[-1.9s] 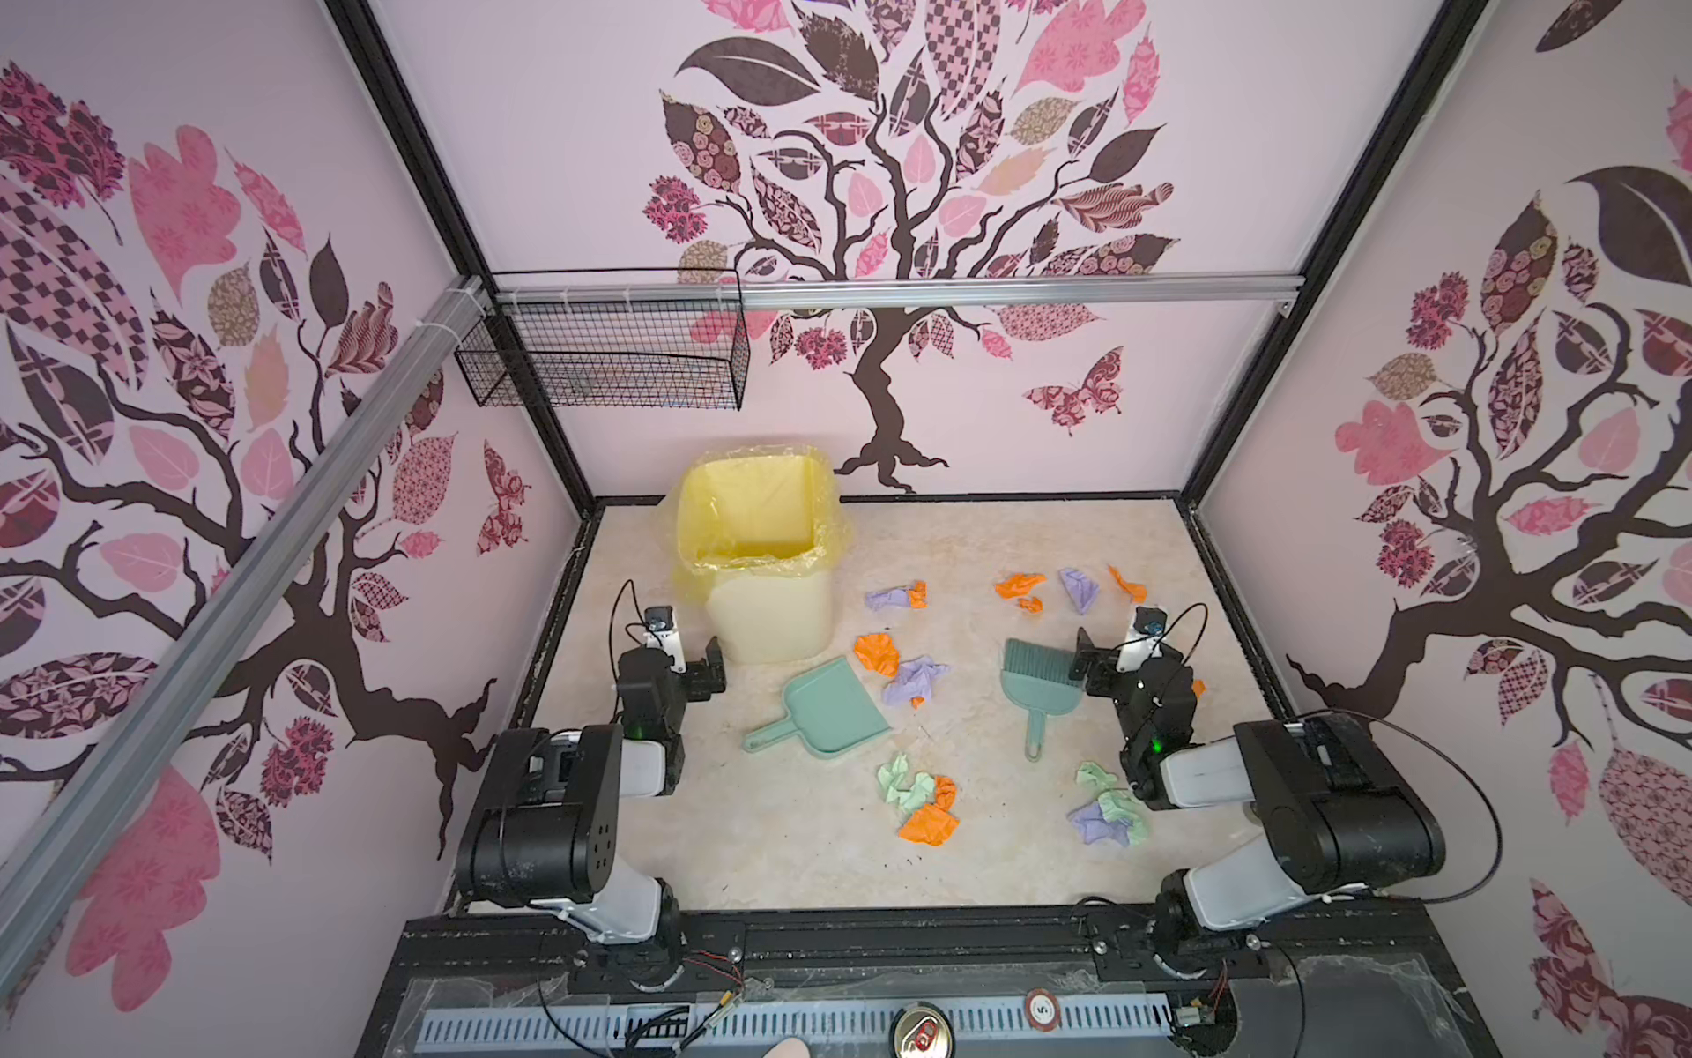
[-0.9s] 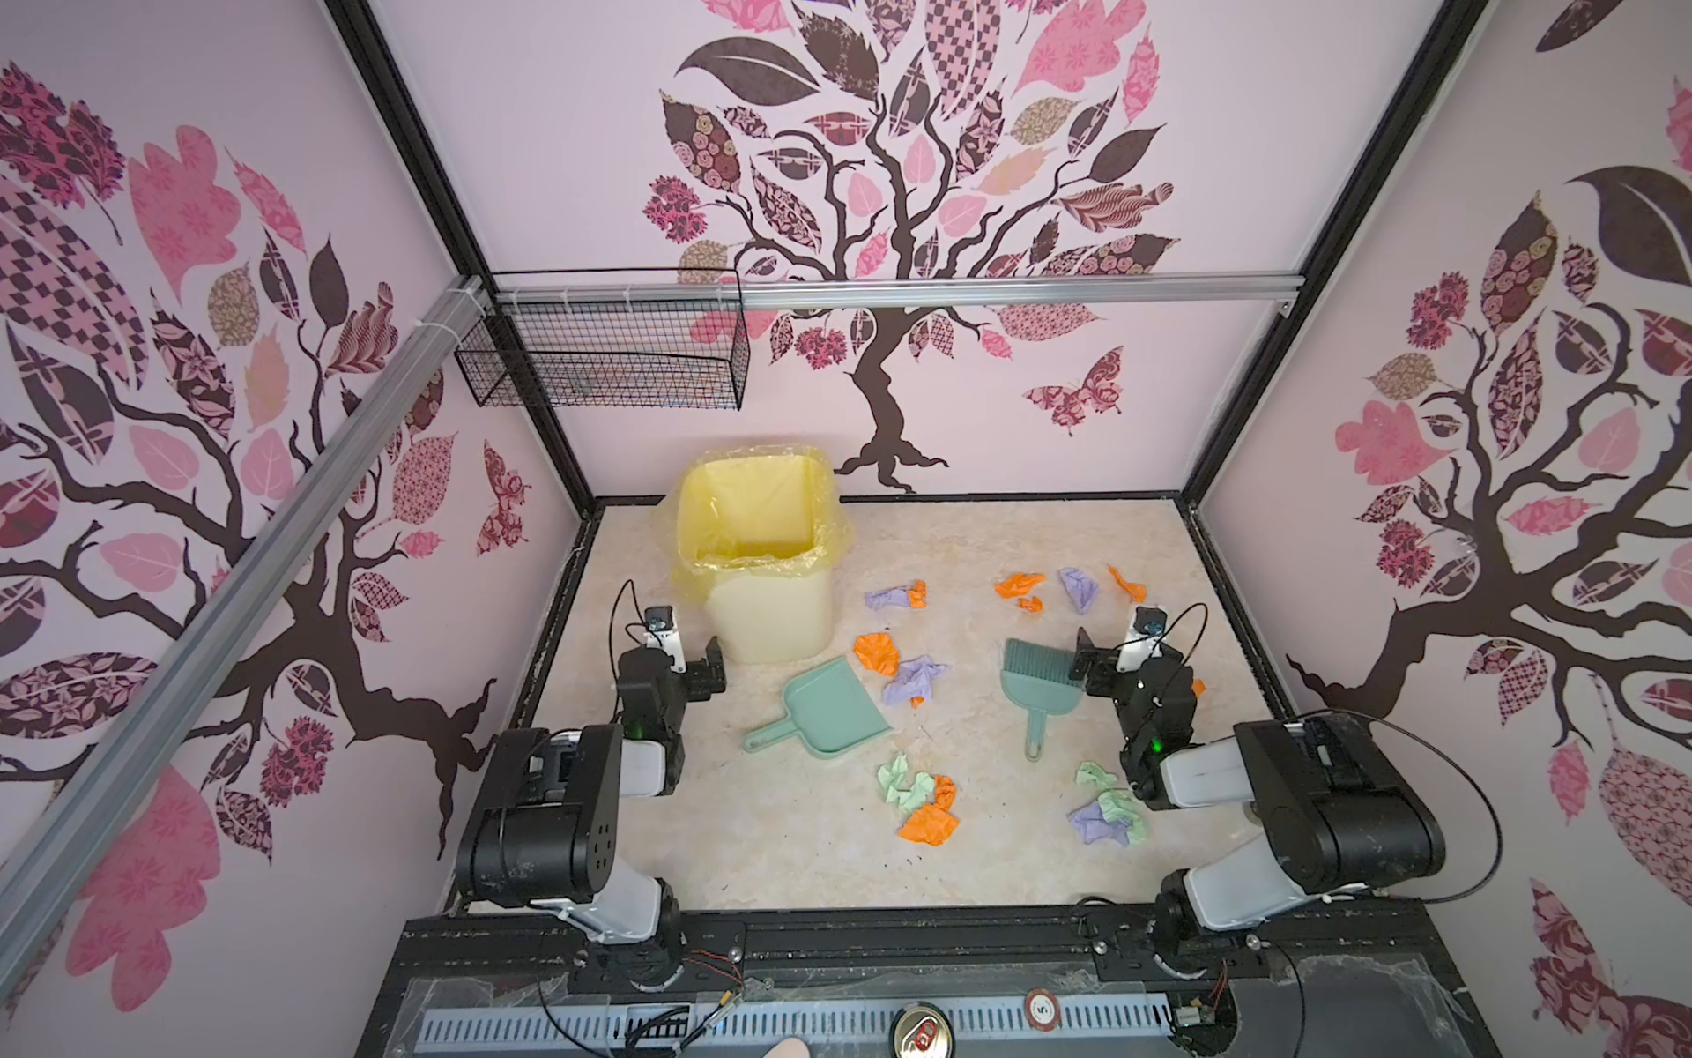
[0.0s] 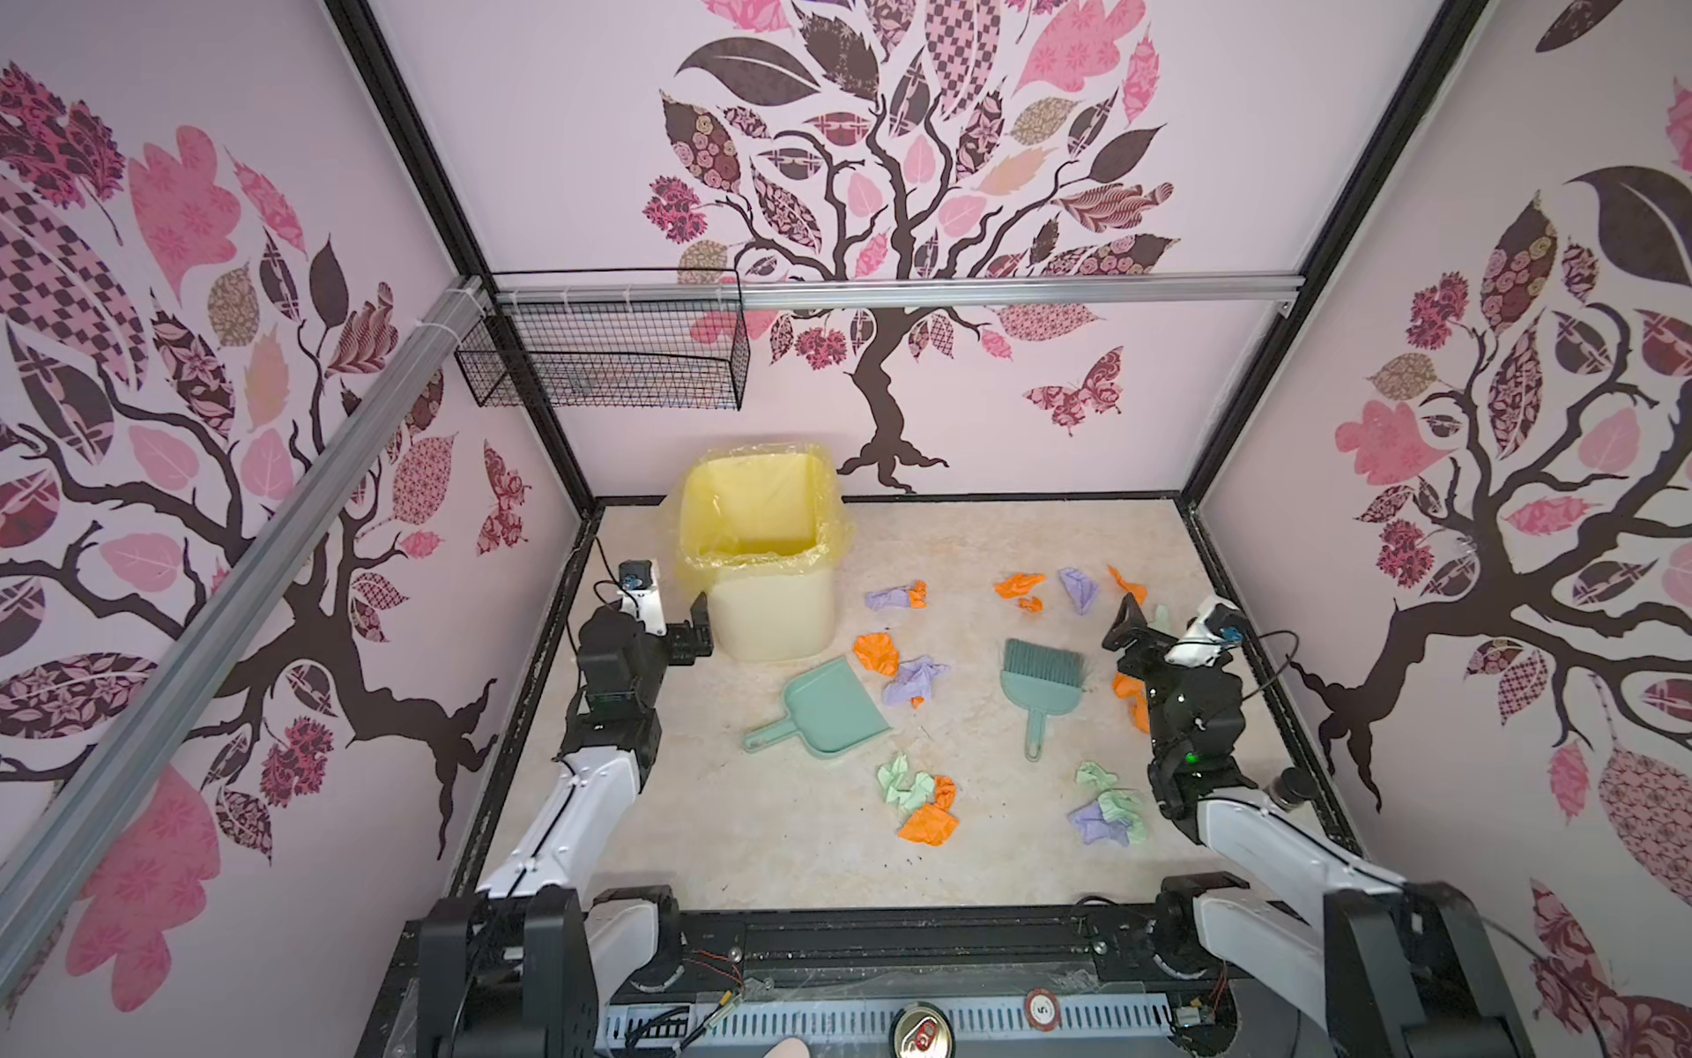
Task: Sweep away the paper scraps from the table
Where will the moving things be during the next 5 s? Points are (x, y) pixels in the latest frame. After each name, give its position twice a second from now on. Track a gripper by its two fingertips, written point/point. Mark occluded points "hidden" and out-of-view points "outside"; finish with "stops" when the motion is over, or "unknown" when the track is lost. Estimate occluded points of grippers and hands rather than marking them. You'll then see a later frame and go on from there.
green hand brush: (1039, 688) (1039, 688) (1039, 688) (1039, 688) (1040, 690) (1044, 689) (1042, 643) (1014, 647) (991, 643) stops
robot's left gripper: (635, 597)/(702, 596) (664, 654)/(726, 667) (697, 696)/(744, 712) (700, 698)/(747, 714) (707, 688)/(753, 706) (743, 664)/(784, 689) (838, 664)/(866, 682) (896, 652)/(925, 660) (946, 646)/(974, 657) (956, 645)/(976, 650) (965, 643)/(974, 646)
robot's right gripper: (1125, 598)/(1188, 619) (1079, 643)/(1136, 664) (1030, 726)/(1088, 734) (1018, 721)/(1057, 727) (1026, 722)/(1042, 725) (1041, 736)/(1055, 738) (1040, 690)/(1054, 691) (1021, 696)/(1035, 694) (1001, 690)/(1014, 687) (994, 683)/(1007, 679) (991, 681)/(1003, 676)

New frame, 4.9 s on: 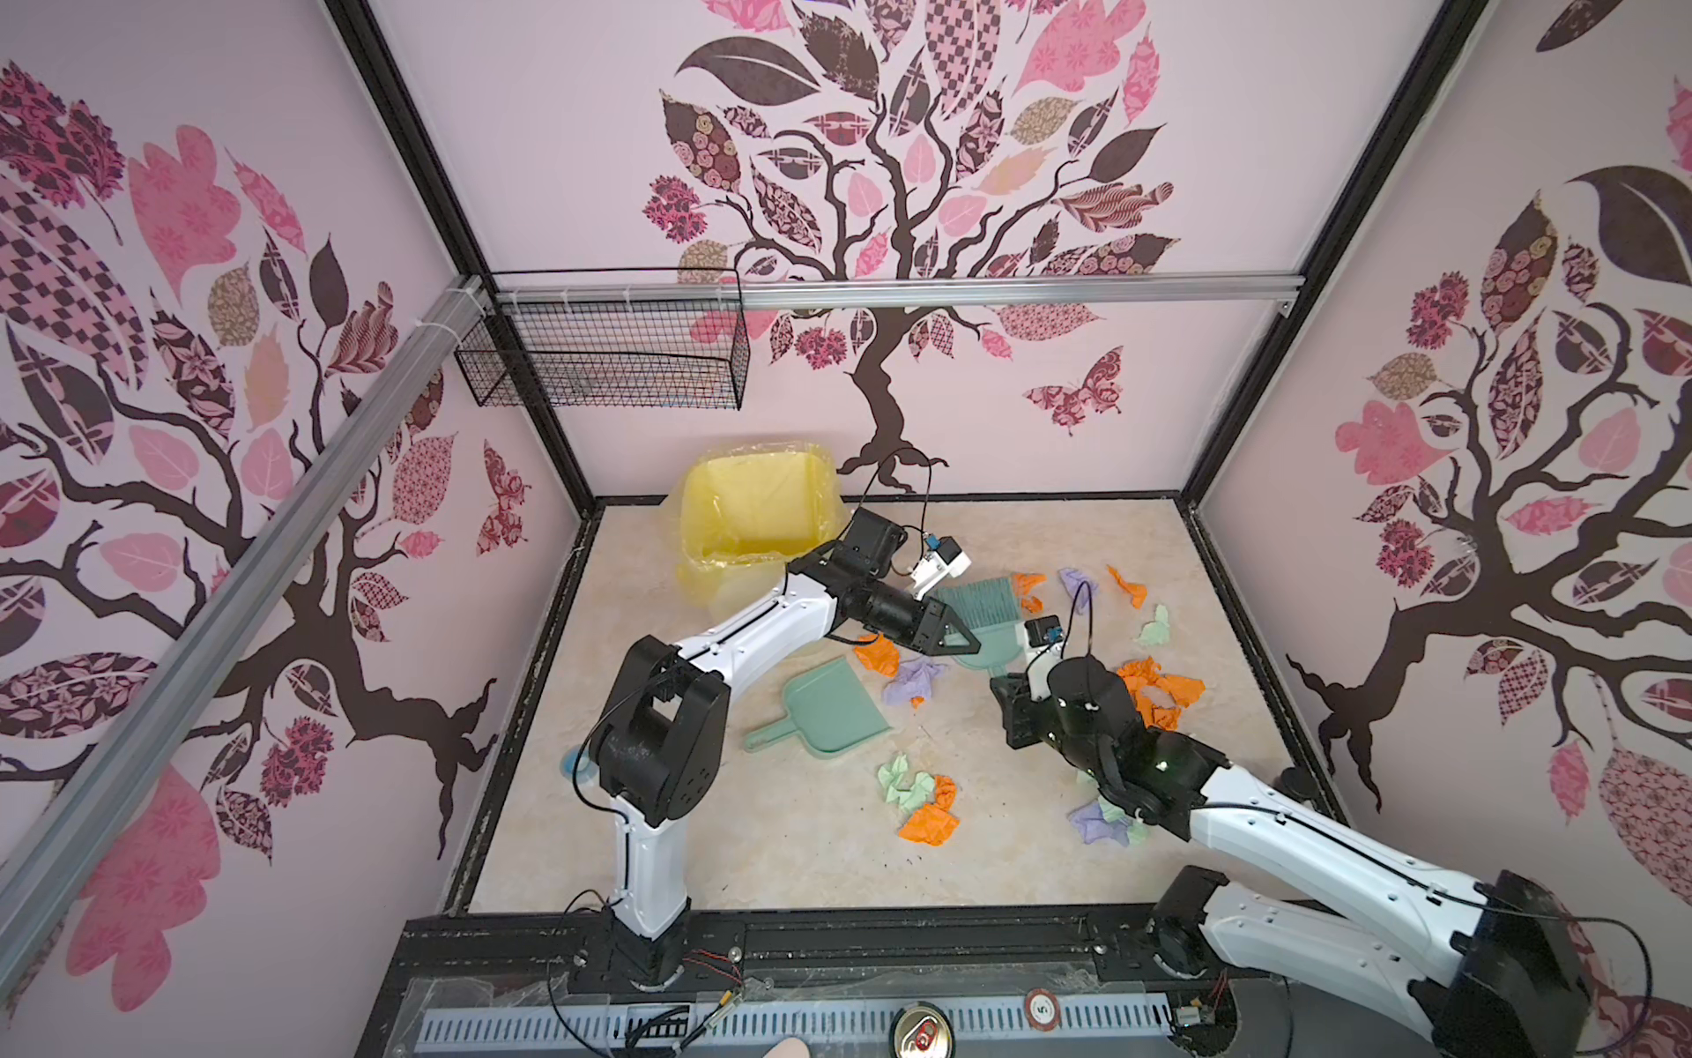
green hand brush: (984, 632) (989, 632) (997, 616) (992, 598) (987, 580) (981, 567) (976, 559) (975, 555) (1008, 566) (1048, 601) (1038, 637)
robot's left gripper: (964, 643)/(975, 646) (970, 649)/(972, 649) (973, 636)/(974, 637) (985, 623)/(985, 623) (977, 598)/(979, 599) (974, 595)/(976, 596) (974, 594)/(975, 595) (968, 585)/(969, 586) (965, 615)/(978, 625) (859, 654)/(887, 716) (744, 726)/(765, 790)
robot's right gripper: (991, 682)/(1004, 678) (979, 683)/(1007, 674) (1024, 700)/(1052, 682) (1007, 692)/(1024, 676) (1011, 658)/(1018, 646) (1017, 630)/(1020, 622) (1027, 618)/(1027, 614) (1021, 606)/(1021, 604) (1046, 618)/(1048, 617) (1079, 633)/(1084, 634) (1052, 657)/(1058, 657)

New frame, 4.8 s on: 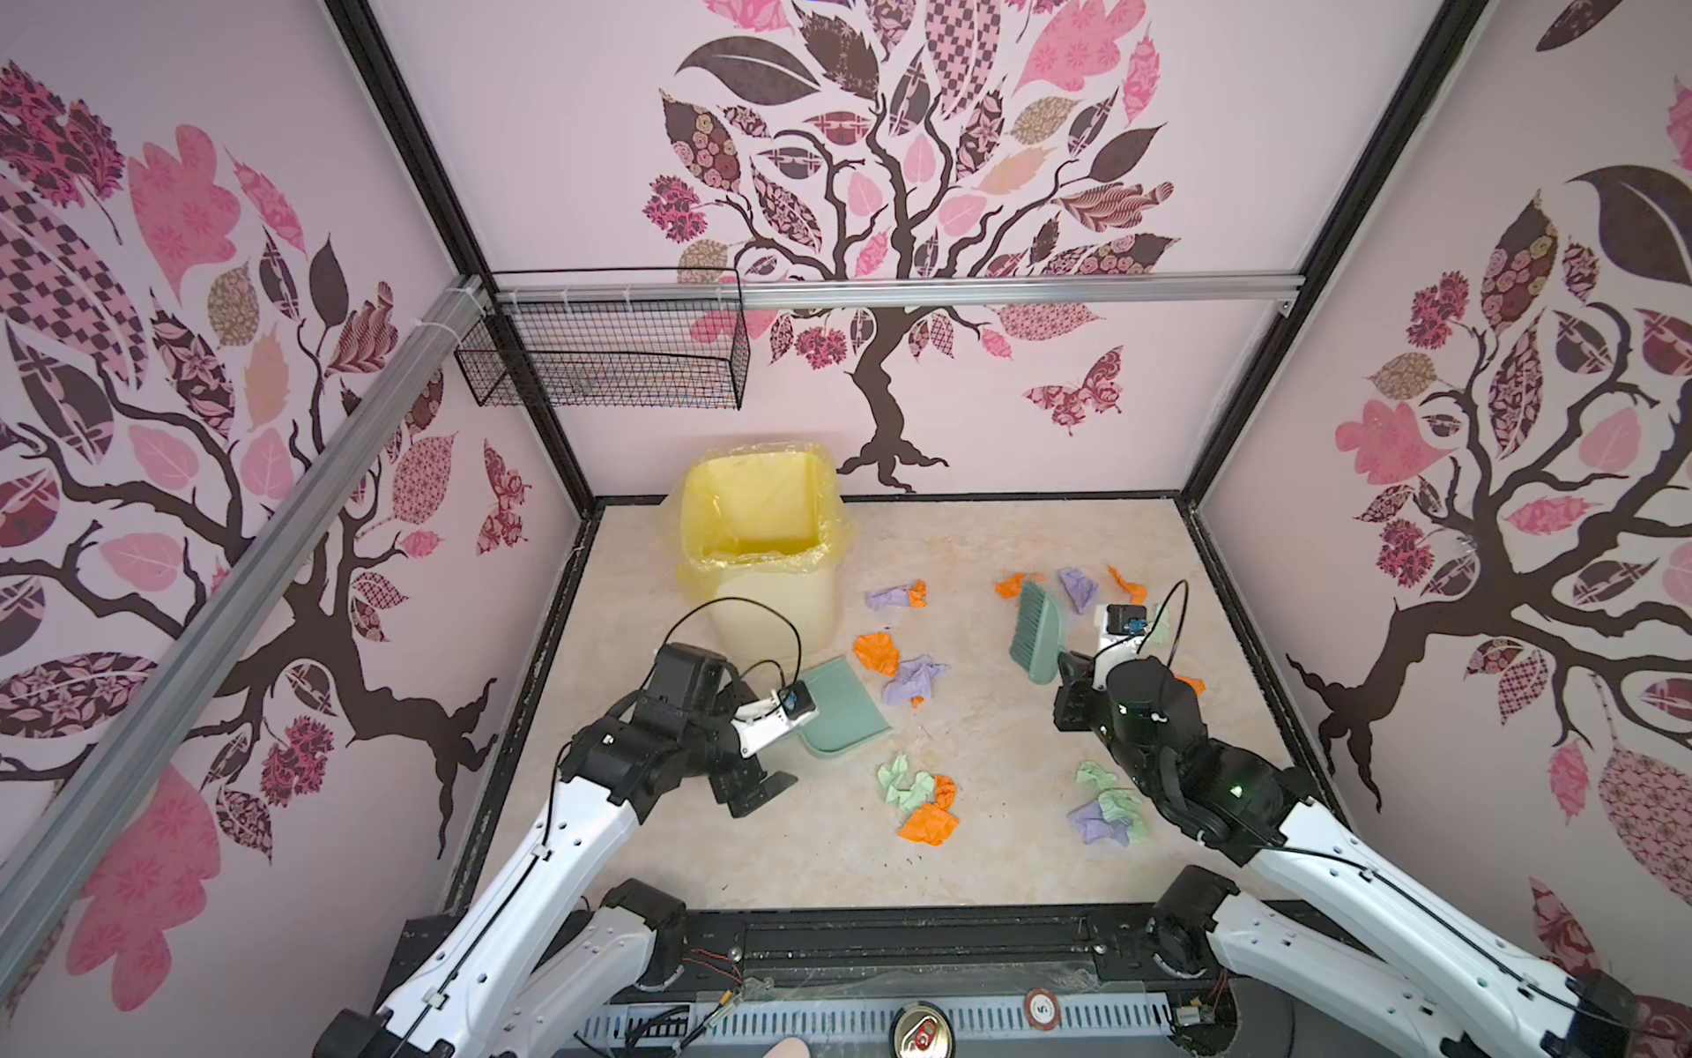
green dustpan: (825, 712) (825, 712) (825, 712) (825, 712) (825, 712) (825, 712) (825, 709) (833, 696) (820, 730) (806, 751) (806, 753)
robot's left gripper: (765, 713)/(791, 779) (741, 720)/(758, 780) (755, 696)/(775, 744) (764, 698)/(784, 741) (758, 706)/(777, 746) (754, 714)/(770, 749) (762, 725)/(769, 741) (768, 716)/(775, 731) (749, 748)/(755, 764) (734, 767)/(739, 783) (735, 768)/(740, 784)
robot's right gripper: (1060, 654)/(1066, 654) (1054, 656)/(1059, 655) (1055, 656)/(1060, 656) (1044, 657)/(1049, 656) (1043, 656)/(1049, 656) (1042, 656)/(1047, 656) (1036, 657)/(1042, 657) (1034, 659)/(1039, 659) (980, 585)/(985, 582) (935, 542)/(937, 537) (907, 615)/(908, 610)

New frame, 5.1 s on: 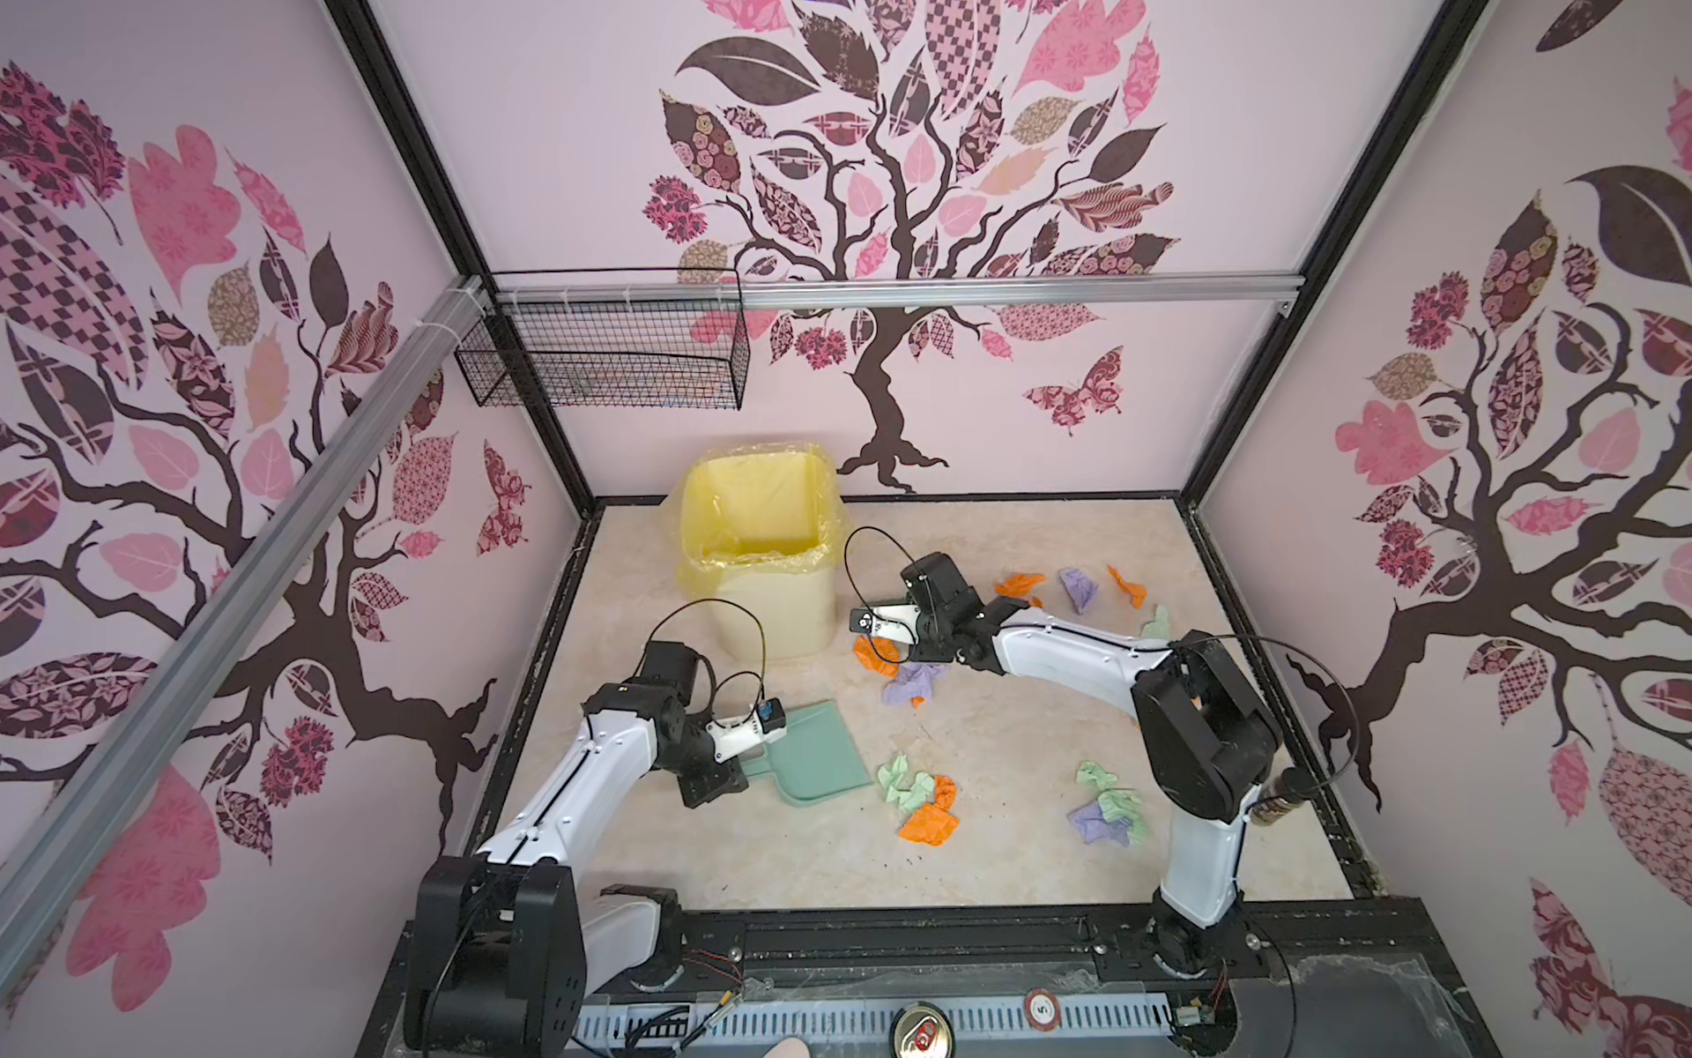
green hand brush: hidden hidden hidden (962, 701) (910, 715) (879, 718) (886, 710) (945, 729) (963, 771) (924, 787) (890, 781)
green dustpan: (806, 754) (809, 751) (809, 738) (813, 739) (823, 741) (826, 743) (828, 743) (812, 756) (807, 782) (820, 795) (826, 791)
orange paper ball: (875, 651) (862, 727) (862, 722) (866, 726) (864, 732) (842, 744) (834, 747) (821, 757) (816, 782) (823, 797) (820, 796)
large purple paper scrap: (912, 680) (912, 749) (925, 749) (922, 754) (907, 767) (882, 780) (876, 782) (863, 788) (855, 817) (860, 836) (854, 837)
small purple paper scrap: hidden hidden (894, 709) (894, 709) hidden (825, 712) (826, 713) (816, 727) (814, 753) (825, 766) (830, 765)
small orange paper scrap: hidden hidden (931, 709) (931, 709) hidden (899, 756) (904, 760) (907, 762) (905, 763) (887, 766) (866, 775)
light green paper scrap: (894, 778) (894, 778) (894, 778) (890, 780) (875, 784) (849, 787) (838, 787) (825, 797) (819, 825) stops
green and orange paper scrap: (928, 791) (928, 791) (928, 791) (928, 793) (926, 797) (920, 800) (917, 801) (917, 801) (916, 803) (900, 809) (875, 807)
flat orange paper scrap: (928, 825) (928, 825) (928, 825) (928, 826) (929, 828) (930, 830) (931, 831) (931, 831) (931, 831) (916, 835) (894, 834)
robot's right gripper: (907, 621)/(907, 616) (920, 696)/(919, 691) (969, 615)/(972, 611) (967, 691)/(972, 689) (900, 706)/(905, 703) (870, 706)/(875, 703) (891, 698)/(895, 695) (961, 704)/(967, 701) (968, 755)/(974, 752) (926, 772)/(931, 769) (888, 760)/(894, 757)

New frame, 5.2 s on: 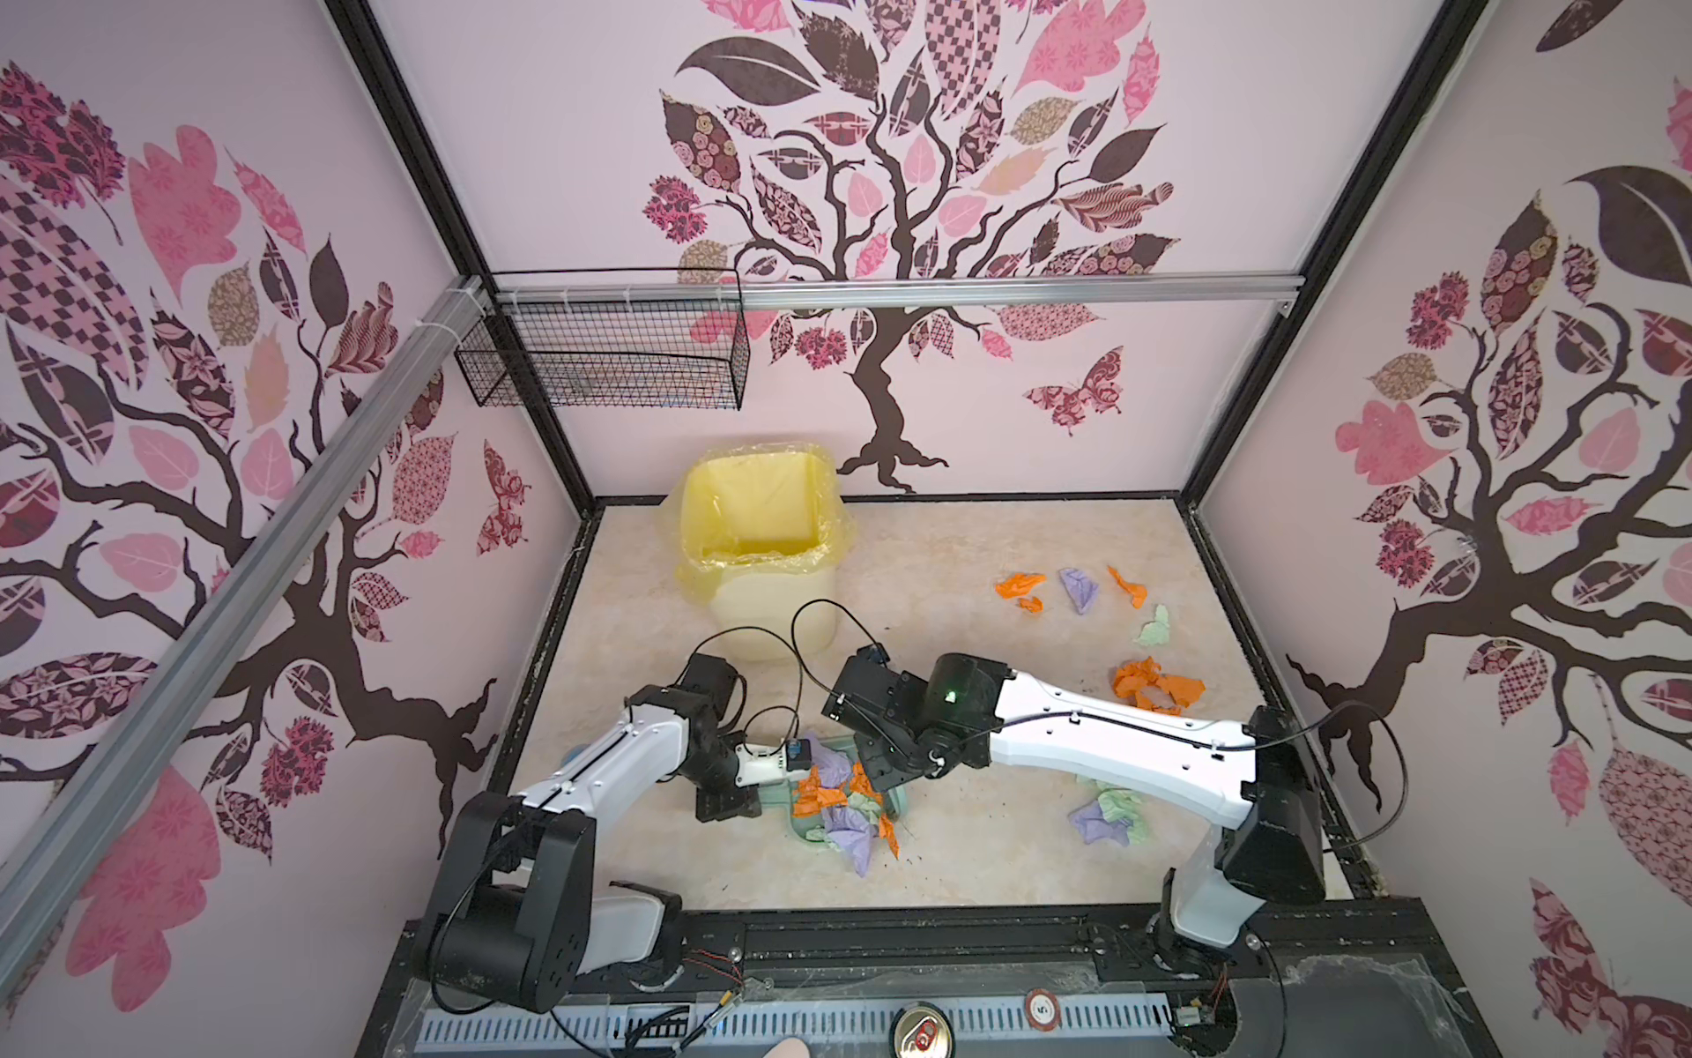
green hand brush: (880, 778) (900, 764) (931, 743) (999, 741) (999, 743) (994, 746) (991, 750) (988, 757) (980, 762) (967, 761) (966, 760)
green dustpan: (828, 788) (829, 779) (830, 770) (836, 738) (843, 706) (827, 674) (812, 622) (799, 565) (776, 510) (747, 479) (742, 471)
orange paper ball: (817, 793) (818, 786) (820, 778) (825, 746) (830, 712) (811, 679) (795, 626) (782, 574) (762, 521) (730, 496) (724, 501)
large purple paper scrap: (849, 836) (849, 825) (849, 817) (862, 780) (862, 756) (845, 728) (830, 674) (820, 617) (804, 557) (776, 525) (773, 528)
small purple paper scrap: (830, 764) (830, 758) (830, 751) (838, 719) (838, 677) (824, 645) (809, 591) (797, 542) (775, 492) (743, 466) hidden
small orange paper scrap: (859, 780) (862, 765) (870, 746) (880, 712) (891, 672) (878, 641) (864, 589) (849, 537) (824, 484) (784, 465) (766, 486)
light green paper scrap: (820, 833) (819, 822) (817, 809) (828, 780) (828, 749) (810, 717) (793, 664) (782, 607) (765, 553) (741, 528) (744, 534)
green and orange paper scrap: (864, 804) (864, 793) (864, 780) (875, 749) (886, 714) (868, 682) (851, 628) (837, 574) (815, 518) (781, 490) (767, 501)
flat orange paper scrap: (886, 831) (896, 815) (907, 791) stops
robot's left gripper: (754, 794)/(754, 811) (754, 786)/(755, 802) (756, 781)/(757, 797) (765, 753)/(767, 770) (761, 719)/(762, 738) (738, 689)/(738, 707) (719, 631)/(720, 650) (714, 574)/(716, 592) (680, 522)/(685, 540) (655, 493)/(660, 510) (648, 473)/(649, 491)
robot's right gripper: (884, 756)/(890, 753) (883, 753)/(888, 750) (921, 713)/(927, 711) (999, 711)/(1005, 709) (998, 719)/(1004, 717) (990, 721)/(996, 720) (986, 725)/(992, 723) (984, 736)/(990, 734) (976, 739)/(982, 738) (958, 742)/(963, 740) (955, 740)/(960, 738)

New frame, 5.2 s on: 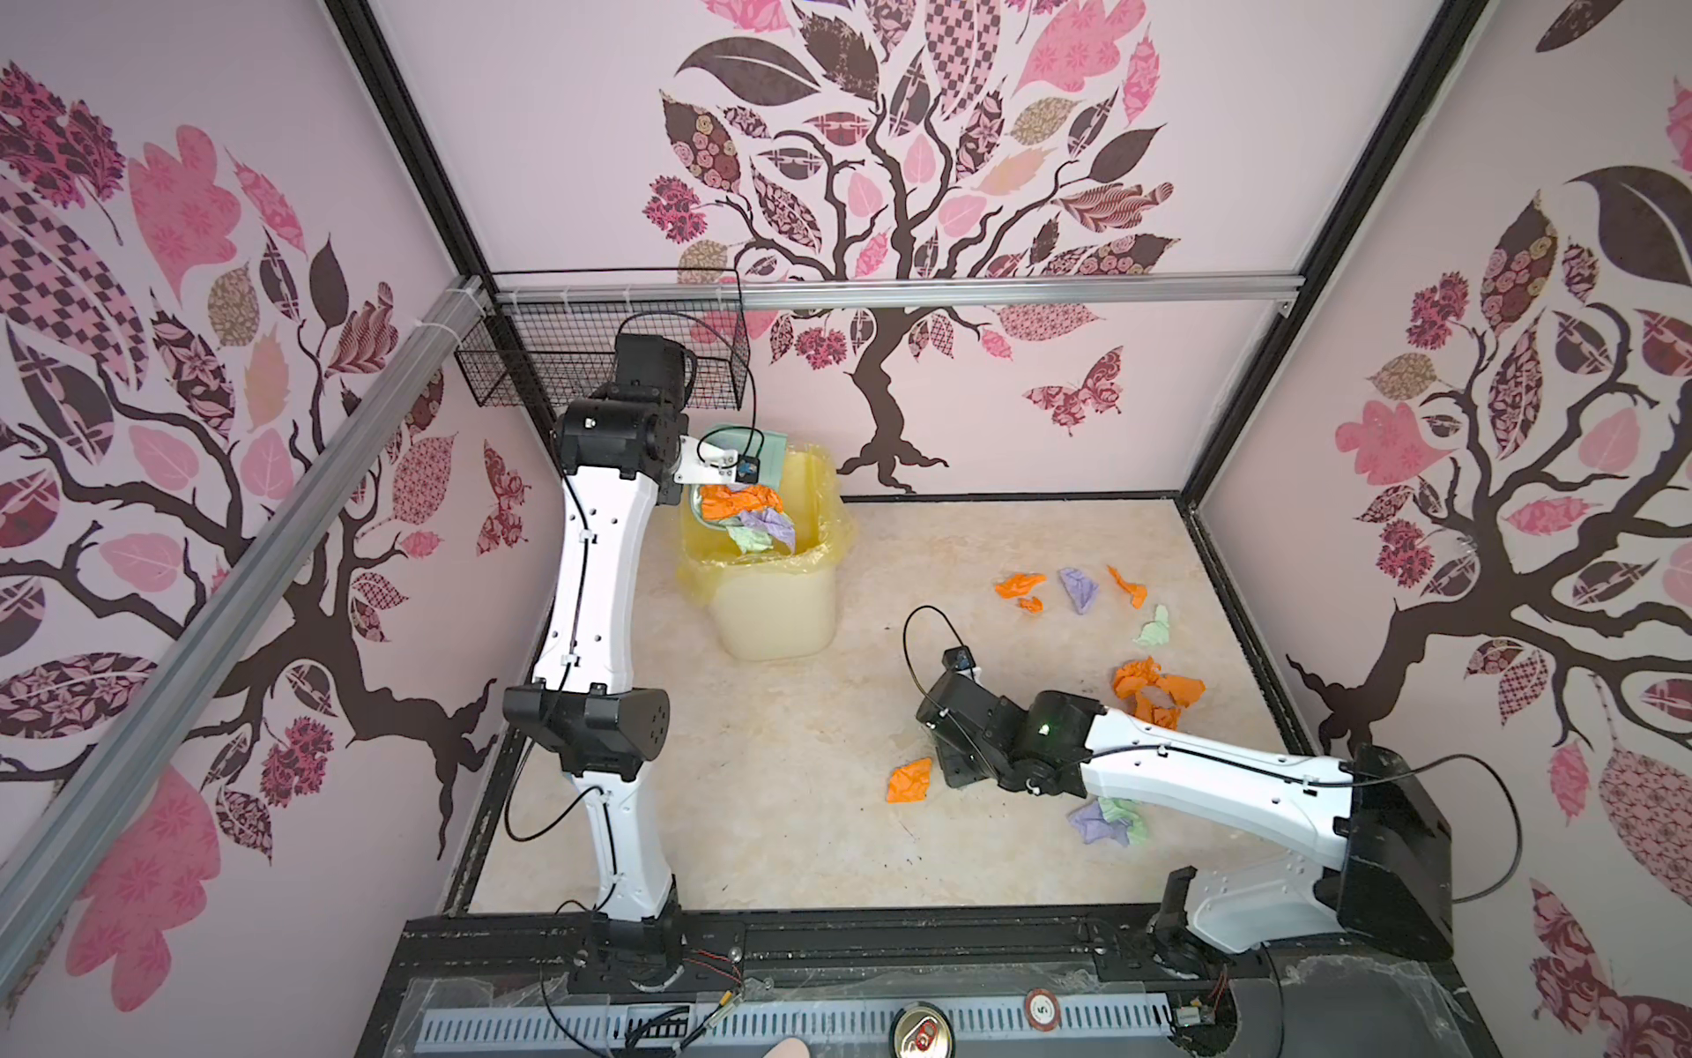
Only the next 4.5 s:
green hand brush: (965, 759) (969, 757) (1002, 739) (1015, 685) (1002, 693) stops
green dustpan: (740, 468) (740, 440) (740, 511) (761, 712) (756, 764) (764, 775) stops
robot's left gripper: (647, 453)/(646, 471) (650, 411)/(647, 430) (633, 417)/(634, 440) (671, 707)/(672, 728) (672, 775)/(675, 793) (688, 789)/(690, 806) (699, 781)/(703, 806) (692, 767)/(703, 812) (704, 766)/(715, 811) (711, 778)/(717, 806)
robot's right gripper: (955, 740)/(960, 739) (961, 735)/(967, 733) (987, 725)/(992, 723) (1021, 683)/(1027, 682) (1006, 690)/(1012, 688) (995, 686)/(1001, 685) stops

